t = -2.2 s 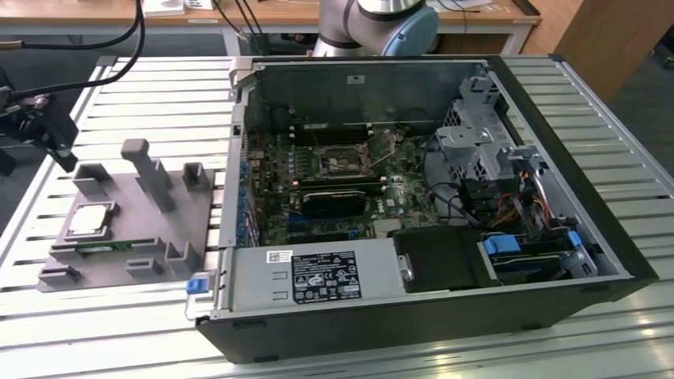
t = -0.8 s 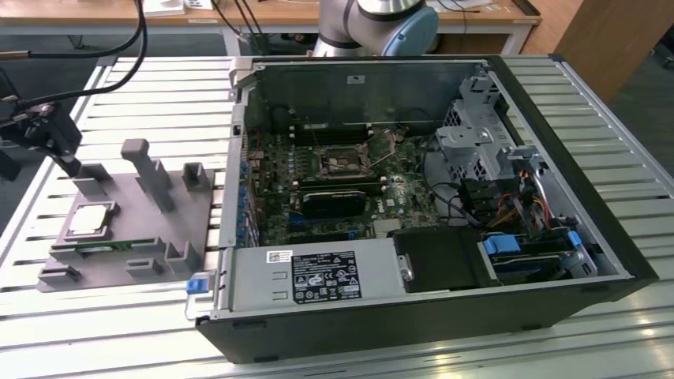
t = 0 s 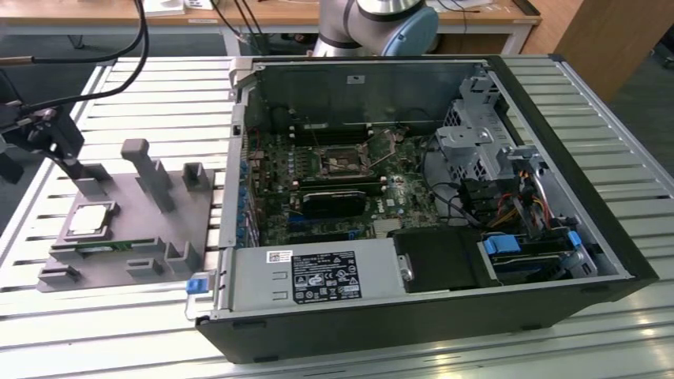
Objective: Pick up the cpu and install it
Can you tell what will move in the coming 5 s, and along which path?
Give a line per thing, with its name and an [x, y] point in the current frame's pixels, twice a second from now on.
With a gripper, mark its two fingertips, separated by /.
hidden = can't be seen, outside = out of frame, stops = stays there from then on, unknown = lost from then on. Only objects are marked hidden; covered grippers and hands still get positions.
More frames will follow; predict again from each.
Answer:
gripper: [78, 181]/[23, 183] [79, 182]/[24, 185] [80, 183]/[25, 186] [80, 183]/[26, 186] [81, 184]/[26, 187] [81, 185]/[27, 188] [82, 186]/[28, 189] [83, 187]/[29, 190] stops

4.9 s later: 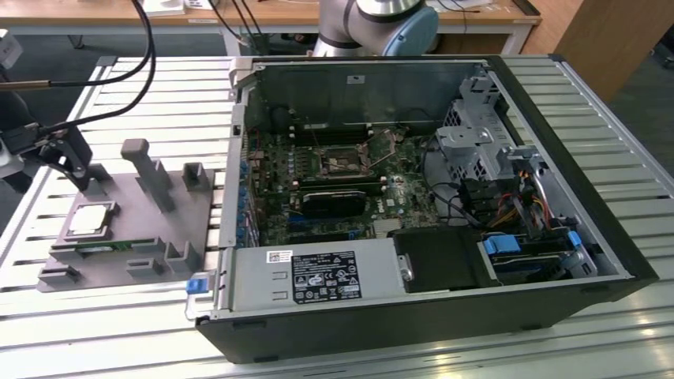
gripper: [85, 191]/[32, 193] [86, 192]/[33, 195] [88, 196]/[35, 198] [91, 200]/[39, 202] [92, 202]/[41, 204] [93, 204]/[41, 205] [93, 205]/[42, 206] [94, 205]/[43, 207] stops

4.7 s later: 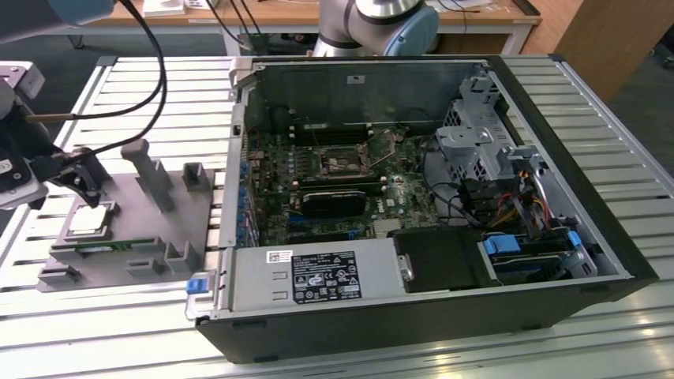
gripper: [96, 208]/[45, 209] [97, 209]/[47, 211] [98, 210]/[48, 212] [99, 211]/[49, 213] [100, 213]/[51, 215] [101, 214]/[52, 216] [102, 215]/[52, 217] [101, 216]/[52, 217] [102, 217]/[52, 218] [104, 219]/[55, 220] [106, 220]/[58, 222]

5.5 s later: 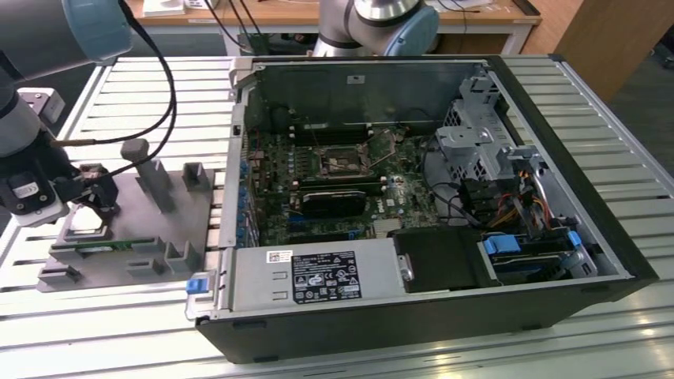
gripper: [108, 222]/[60, 223] [111, 223]/[64, 225] [113, 223]/[66, 225] [111, 224]/[70, 225] [113, 223]/[72, 225] stops

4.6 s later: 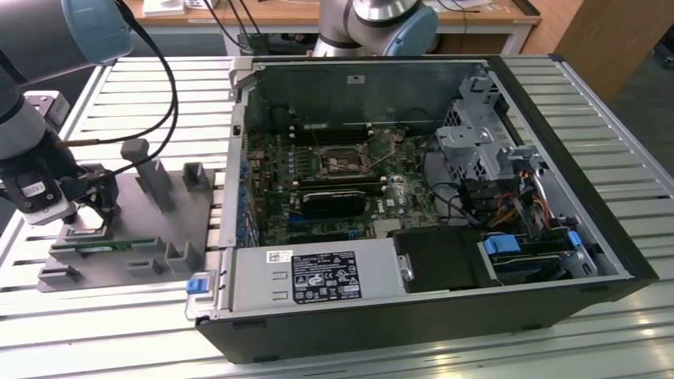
silver square CPU: [88, 219] [88, 219] [88, 218] [87, 215] [84, 211] [82, 209] [81, 208] stops
gripper: [110, 222]/[75, 223] [109, 222]/[75, 223] [108, 222]/[77, 223] [106, 220]/[75, 221] [104, 217]/[72, 218] [102, 215]/[70, 216] [101, 213]/[69, 215] stops

